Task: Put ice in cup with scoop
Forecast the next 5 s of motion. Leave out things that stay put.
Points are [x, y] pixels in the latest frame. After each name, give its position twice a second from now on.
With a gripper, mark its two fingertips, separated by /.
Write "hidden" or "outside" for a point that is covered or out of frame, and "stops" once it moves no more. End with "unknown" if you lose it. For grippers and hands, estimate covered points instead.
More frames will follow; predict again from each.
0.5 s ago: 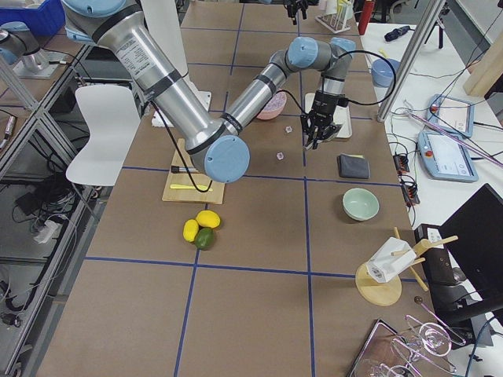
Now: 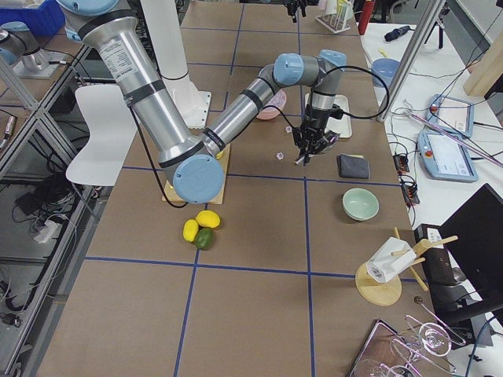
metal ice scoop: [321, 145] [314, 160] [307, 174] [297, 182] [285, 186] [276, 190] [271, 195] stops
robot's left gripper: [304, 17]/[295, 22] [299, 14]/[291, 20] [297, 4]/[290, 11] [297, 0]/[291, 7] outside/[295, 6] stops
robot's right gripper: [300, 161]/[305, 163] [290, 167]/[293, 171] [281, 178]/[282, 182] [270, 186]/[271, 191] [259, 187]/[259, 192] [246, 188]/[246, 193] [243, 192]/[243, 197] [244, 195]/[244, 200] [246, 191]/[246, 200] [258, 176]/[259, 196] [274, 182]/[274, 204]

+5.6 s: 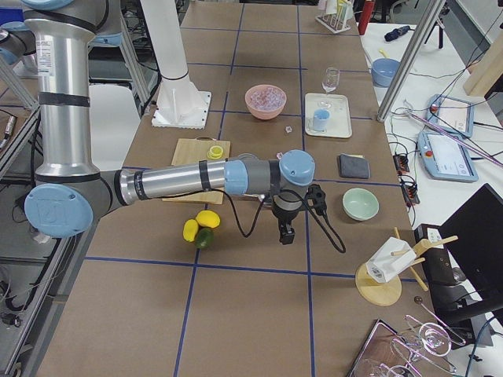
robot's left gripper: outside/[294, 2] outside stops
robot's right gripper: [277, 215]/[283, 240] [276, 231]/[280, 259] [276, 235]/[280, 263] [276, 245]/[278, 275] [275, 249]/[276, 279] [276, 249]/[277, 279] [277, 249]/[278, 279] stops

